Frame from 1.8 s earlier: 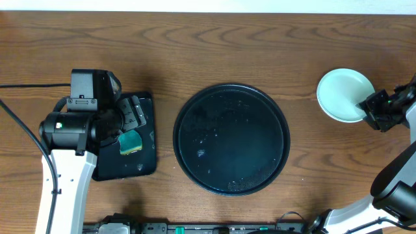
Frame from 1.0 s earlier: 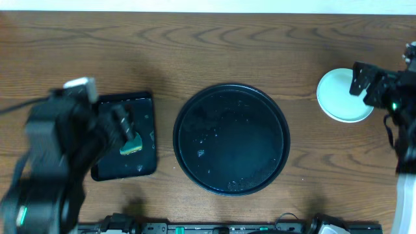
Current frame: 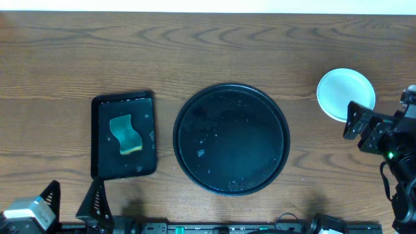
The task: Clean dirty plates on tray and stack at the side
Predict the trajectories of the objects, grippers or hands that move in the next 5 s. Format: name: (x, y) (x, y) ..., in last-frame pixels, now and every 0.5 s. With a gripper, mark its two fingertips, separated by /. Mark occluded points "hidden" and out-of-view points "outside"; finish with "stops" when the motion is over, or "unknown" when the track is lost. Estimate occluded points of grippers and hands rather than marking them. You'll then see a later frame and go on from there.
robot's left gripper: (57, 179)/(99, 176) (61, 184)/(102, 180) (56, 182)/(97, 177) (77, 126)/(112, 123) (94, 127)/(121, 123) (105, 135)/(130, 129) stops
robot's right gripper: (351, 104)/(394, 113) (339, 129)/(379, 140) (338, 132)/(378, 142) (337, 132)/(377, 142) (337, 132)/(377, 142) (337, 132)/(377, 142) (337, 132)/(377, 142) (337, 132)/(377, 142) (337, 132)/(377, 142) (333, 131)/(376, 137) (306, 127)/(348, 121)

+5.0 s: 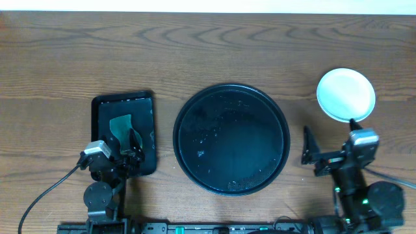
robot's right gripper: (306, 127)/(348, 121) (291, 134)/(328, 126) (286, 138)/(320, 130) stops

